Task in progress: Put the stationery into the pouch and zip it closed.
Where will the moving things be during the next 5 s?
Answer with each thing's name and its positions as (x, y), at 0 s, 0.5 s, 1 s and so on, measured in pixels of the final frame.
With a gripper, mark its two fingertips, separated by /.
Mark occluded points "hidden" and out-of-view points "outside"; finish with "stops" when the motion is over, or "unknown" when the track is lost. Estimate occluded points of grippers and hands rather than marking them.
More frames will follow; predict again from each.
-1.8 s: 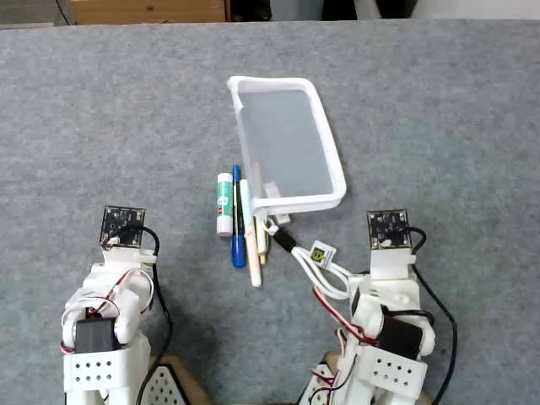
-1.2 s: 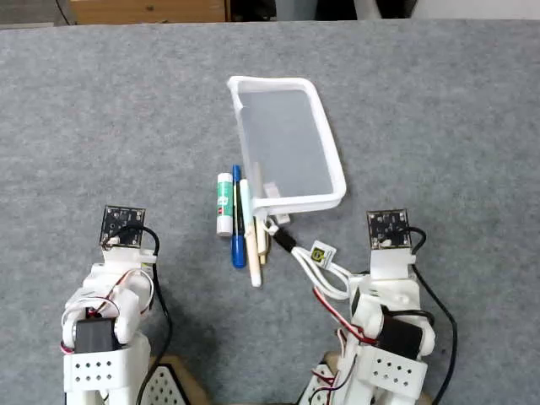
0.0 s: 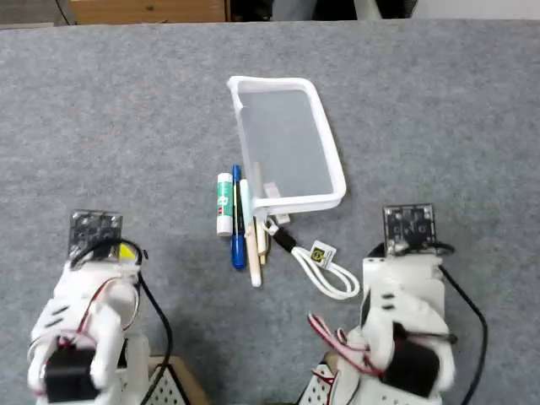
translucent white zipper pouch: (287, 144) (287, 144) (287, 144) (287, 144) (287, 144) (287, 144) (287, 144) (287, 144) (285, 139) (263, 137) (233, 157)
coiled white cable with black strap: (316, 263) (316, 263) (316, 263) (316, 263) (316, 263) (316, 263) (314, 265) (310, 266) (307, 243) (286, 215) hidden
left gripper: (103, 249)/(118, 246) (70, 264)/(86, 261) (52, 269)/(69, 266) (71, 251)/(93, 247) (81, 243)/(116, 239) (83, 241)/(128, 235) (83, 241)/(129, 235) (83, 241)/(131, 235) (76, 233)/(142, 225) (77, 232)/(155, 231) (62, 244)/(144, 247)
right gripper: (381, 246)/(392, 246) (414, 262)/(429, 263) (424, 263)/(443, 262) (351, 235)/(374, 228) (286, 234)/(310, 220) (268, 240)/(292, 225) (276, 240)/(292, 229) (278, 237)/(288, 231) (277, 202)/(285, 197) (246, 167)/(253, 162) (220, 161)/(227, 153)

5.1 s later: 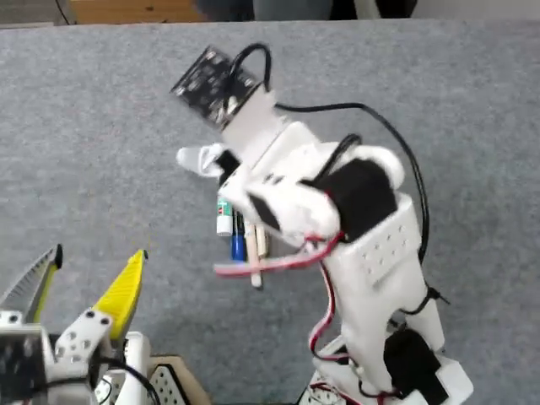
translucent white zipper pouch: (229, 160) (187, 190) (187, 192) (187, 192) (187, 192) (187, 192) (187, 192) (191, 189) (193, 183) (200, 184) (203, 187)
blue marker pen: (237, 219) (239, 228) stops
left gripper: (59, 246)/(142, 250) (7, 248)/(86, 216) (47, 232)/(126, 222) (89, 218)/(162, 218) (102, 202)/(170, 202) (104, 201)/(172, 199) (127, 200)/(191, 205) (133, 193)/(181, 198) (134, 191)/(154, 191) (134, 191)/(142, 190) (135, 192)/(142, 191)
right gripper: (217, 160)/(224, 153) (196, 186)/(202, 178) (196, 186)/(202, 178) (196, 186)/(202, 178) (196, 186)/(202, 178) (196, 186)/(202, 178) (191, 192)/(197, 183) (189, 192)/(196, 183) (186, 192)/(192, 184) (194, 192)/(200, 183) (230, 189)/(235, 181)

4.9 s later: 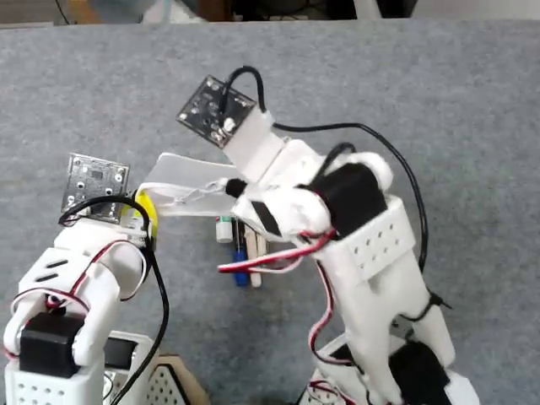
translucent white zipper pouch: (202, 187) (203, 187) (204, 187) (205, 187) (204, 188) (204, 190) (201, 188) (199, 185) (199, 184) (194, 181) (180, 178)
right gripper: (226, 189)/(231, 181) (243, 190)/(249, 181) (260, 191)/(266, 182) (278, 192)/(283, 183) (268, 209)/(280, 197) (259, 226)/(277, 210) (246, 227)/(271, 204) (232, 224)/(264, 194) (226, 222)/(254, 195) (219, 221)/(245, 189) (220, 221)/(247, 198)

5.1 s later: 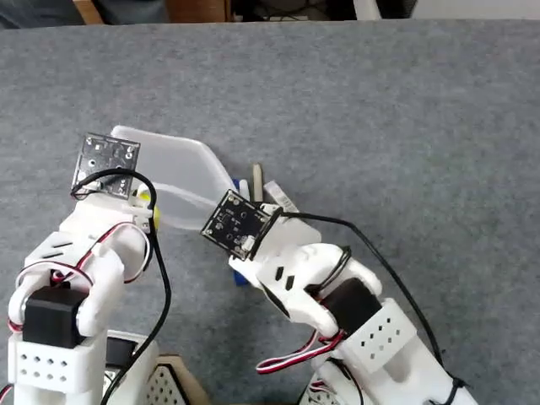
translucent white zipper pouch: (177, 177) (181, 177) (222, 178) (234, 194) (228, 215) (227, 215) (226, 214) (223, 212) (223, 212) (225, 212) (228, 214)
left gripper: (138, 193)/(145, 192) (140, 194)/(147, 193) (167, 189)/(175, 189) (157, 195)/(165, 195) (159, 196)/(166, 196) (159, 196)/(166, 196) (157, 195)/(164, 195) (151, 194)/(160, 195) (150, 191)/(166, 195) (155, 188)/(180, 196) (165, 198)/(185, 207)
right gripper: (221, 221)/(247, 202) (221, 221)/(246, 202) (226, 218)/(269, 170) (256, 240)/(306, 170) (272, 268)/(318, 193) (251, 245)/(295, 182) (247, 229)/(273, 196) (250, 222)/(262, 211) stops

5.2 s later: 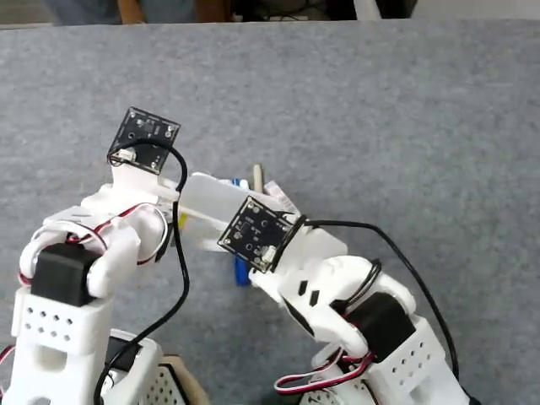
translucent white zipper pouch: (230, 216) (230, 215) (225, 222) (213, 218) (201, 213) (168, 219) (157, 230) (158, 227) (144, 215) (135, 203) (135, 202)
coiled white cable with black strap: hidden hidden hidden hidden (270, 266) (289, 238) (251, 268) (226, 276) (218, 249) (211, 233) (211, 232)
left gripper: (170, 205)/(186, 213) (170, 208)/(178, 210) (163, 208)/(170, 210) (148, 206)/(155, 209) (132, 205)/(140, 208) (88, 228)/(97, 230) (86, 235)/(94, 237) (87, 227)/(95, 229) (80, 217)/(88, 218) (74, 208)/(83, 209) (74, 208)/(83, 208)
right gripper: (251, 220)/(259, 212) (251, 220)/(259, 212) (248, 227)/(261, 214) (251, 238)/(279, 198) (255, 250)/(297, 182) (273, 238)/(317, 178) (302, 215)/(361, 174) (293, 199)/(351, 169) (277, 188)/(324, 168) (259, 171)/(297, 158) (244, 176)/(277, 164)

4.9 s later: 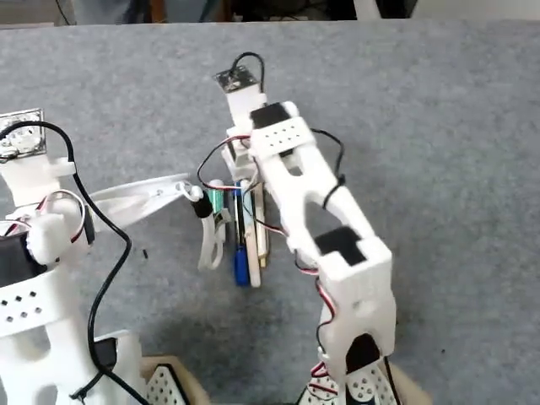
translucent white zipper pouch: (135, 202) (135, 202) (135, 202) (135, 202) (142, 206) (145, 207) (147, 204) (151, 198) (171, 198) stops
beige pen: (260, 214) (260, 214) (261, 213) (268, 216) (267, 186) (266, 156) (274, 141) (278, 147) (269, 161) (213, 152) (170, 137)
coiled white cable with black strap: (211, 232) (211, 232) (211, 232) (211, 232) (216, 236) (219, 238) (218, 241) (222, 235) (237, 241) stops
left gripper: (74, 208)/(83, 208) (74, 208)/(83, 208) (74, 208)/(83, 208) (74, 208)/(83, 208) (82, 205)/(91, 206) (85, 204)/(94, 205) (83, 199)/(91, 199) (85, 190)/(93, 191) (106, 186)/(114, 187) stops
right gripper: (245, 175)/(278, 162) (243, 181)/(273, 170) (255, 177)/(271, 171) (254, 175)/(263, 172) (251, 144)/(261, 141) (252, 108)/(263, 104) (258, 76)/(272, 69) (256, 73)/(275, 63) (247, 95)/(262, 83) (187, 97)/(202, 83) (143, 78)/(159, 64)

